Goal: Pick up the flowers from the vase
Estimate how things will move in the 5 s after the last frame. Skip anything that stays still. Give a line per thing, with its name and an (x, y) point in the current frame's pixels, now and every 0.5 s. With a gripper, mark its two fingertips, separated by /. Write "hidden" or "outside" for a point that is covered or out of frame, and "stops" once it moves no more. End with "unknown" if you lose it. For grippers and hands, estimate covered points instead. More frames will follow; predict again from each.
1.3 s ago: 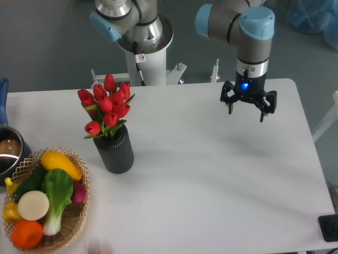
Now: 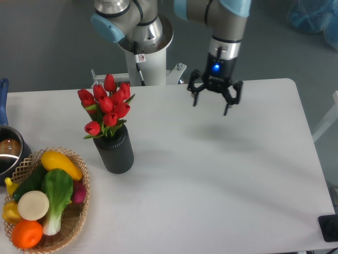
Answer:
red tulip bouquet: (108, 113) (108, 113) (107, 113) (107, 113) (107, 113) (107, 113) (106, 113) (106, 115) (109, 113) (114, 104) (121, 92)
gripper: (225, 114)/(197, 106) (188, 117)/(161, 105) (159, 123)/(134, 106) (140, 127)/(118, 108) (148, 130)/(127, 111) (128, 130)/(109, 109) (120, 128)/(101, 107) (111, 124)/(109, 121) (117, 122)/(114, 119) (122, 113)/(120, 110) (130, 99)/(126, 96)

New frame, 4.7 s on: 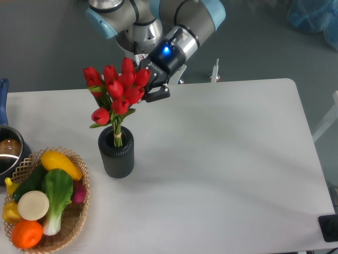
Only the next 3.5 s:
red tulip bouquet: (117, 98) (124, 88) (123, 86) (119, 78) (121, 69) (159, 62) (209, 81) (254, 109)
gripper: (124, 107)/(121, 104) (131, 98)/(127, 95) (129, 96)/(125, 93) (121, 88)/(118, 86) (125, 78)/(122, 75) (162, 68)/(158, 65) (212, 90)/(208, 89) (263, 109)/(257, 108)

